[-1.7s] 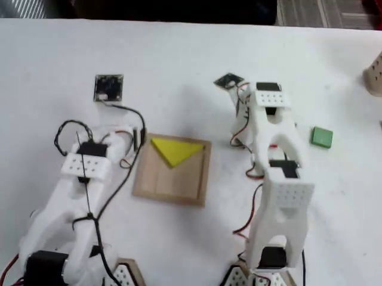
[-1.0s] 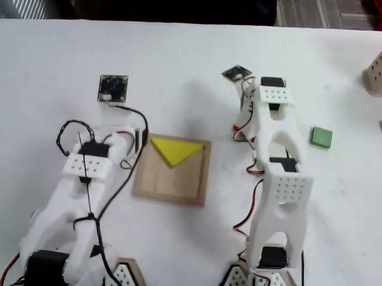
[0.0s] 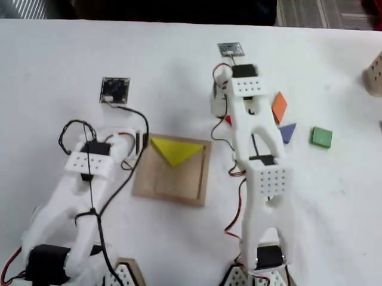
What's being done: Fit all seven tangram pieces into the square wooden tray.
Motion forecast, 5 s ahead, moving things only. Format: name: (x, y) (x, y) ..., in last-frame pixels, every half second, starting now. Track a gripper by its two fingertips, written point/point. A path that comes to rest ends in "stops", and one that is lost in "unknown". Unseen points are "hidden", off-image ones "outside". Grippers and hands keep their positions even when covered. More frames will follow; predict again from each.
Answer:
red triangle piece: (242, 116) (241, 113) (240, 110) hidden (238, 99) (236, 112) (234, 125) (234, 130) (234, 135) (234, 141) (233, 147)
left gripper: (127, 146)/(134, 147) (127, 146)/(134, 147) (127, 146)/(134, 147) (127, 146)/(134, 147) (127, 146)/(134, 147) (127, 146)/(134, 147) (127, 146)/(134, 147) (127, 146)/(135, 147) (128, 146)/(135, 147) (151, 148)/(159, 151) (179, 151)/(187, 156)
right gripper: (233, 115)/(242, 113) (233, 112)/(242, 111) (233, 110)/(242, 108) (238, 106)/(247, 105) (240, 88)/(248, 88) (238, 103)/(247, 102) (236, 118)/(245, 116) (238, 126)/(246, 124) (239, 133)/(247, 131) (246, 144)/(254, 143) (254, 156)/(263, 156)

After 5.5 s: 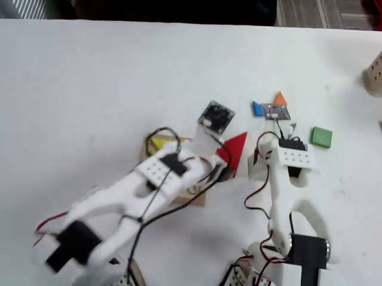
left gripper: (207, 154)/(216, 160) (213, 149)/(224, 156) (219, 146)/(230, 153) (220, 146)/(232, 152) (222, 145)/(233, 151) (226, 142)/(235, 148) (225, 143)/(232, 148) (168, 146)/(175, 149) (119, 148)/(126, 150) (106, 149)/(113, 149) (106, 149)/(113, 149)
right gripper: (263, 169)/(271, 169) (263, 169)/(271, 169) (263, 169)/(271, 169) (263, 169)/(271, 169) (263, 169)/(271, 169) (263, 169)/(272, 169) (263, 169)/(272, 169) (263, 163)/(271, 164) (258, 156)/(266, 156) (240, 146)/(249, 146) (243, 147)/(252, 147)

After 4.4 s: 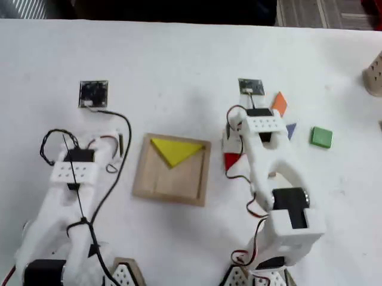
red triangle piece: (238, 147) (237, 149) (237, 150) (242, 159) (250, 173) (259, 186) (260, 188) (264, 189) (267, 189) stops
right gripper: (240, 146)/(248, 146) (243, 147)/(251, 147) (245, 148)/(254, 147) (249, 156)/(257, 155) (254, 168)/(262, 166) (258, 180)/(266, 178) (257, 182)/(265, 181) (253, 182)/(261, 181) (256, 182)/(264, 181) (261, 182)/(270, 181) (263, 179)/(271, 178)

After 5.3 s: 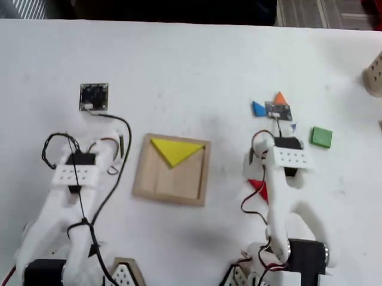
red triangle piece: (267, 189) hidden hidden (283, 188) hidden hidden hidden (278, 187) stops
right gripper: (261, 173)/(269, 173) (253, 173)/(261, 174) (261, 173)/(270, 174) (273, 176)/(281, 177) (273, 181)/(281, 181) (272, 186)/(281, 184) (268, 183)/(276, 182) (260, 176)/(269, 175) (259, 173)/(268, 173) (268, 177)/(276, 178) (267, 178)/(275, 179)

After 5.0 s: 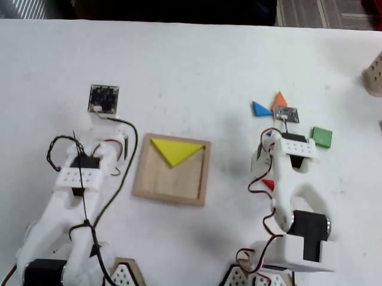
red triangle piece: (281, 185) (273, 181) (275, 183) (276, 184) (276, 184) (276, 185) (275, 184) (272, 182) (265, 180) (247, 176) (234, 171)
left gripper: (112, 151)/(119, 153) (112, 151)/(119, 153) (112, 151)/(119, 153) (112, 151)/(119, 153) (112, 151)/(119, 153) (112, 151)/(119, 153) (112, 151)/(119, 153) (112, 151)/(119, 153) (112, 151)/(119, 153) (106, 151)/(113, 152) (97, 150)/(104, 150)
right gripper: (267, 178)/(275, 179) (267, 176)/(275, 176) (266, 179)/(274, 179) (265, 181)/(274, 181) (265, 182)/(274, 182) (266, 183)/(274, 183) (266, 182)/(274, 182) (267, 180)/(275, 179) (259, 178)/(268, 177) (236, 175)/(244, 172) (220, 170)/(228, 166)

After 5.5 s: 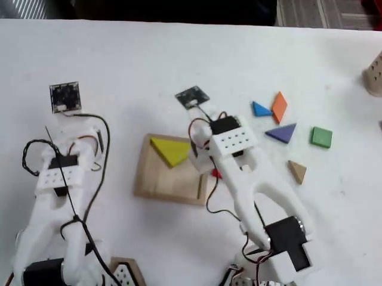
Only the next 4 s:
red triangle piece: (229, 169) (231, 169) hidden hidden (232, 165) (235, 165) (245, 151) (248, 151) (249, 151)
right gripper: (213, 165)/(221, 161) (225, 166)/(233, 162) (224, 172)/(232, 168) (223, 176)/(231, 172) (221, 174)/(229, 170) (228, 168)/(236, 165) (252, 159)/(260, 157) (241, 151)/(248, 148) (238, 153)/(246, 149)

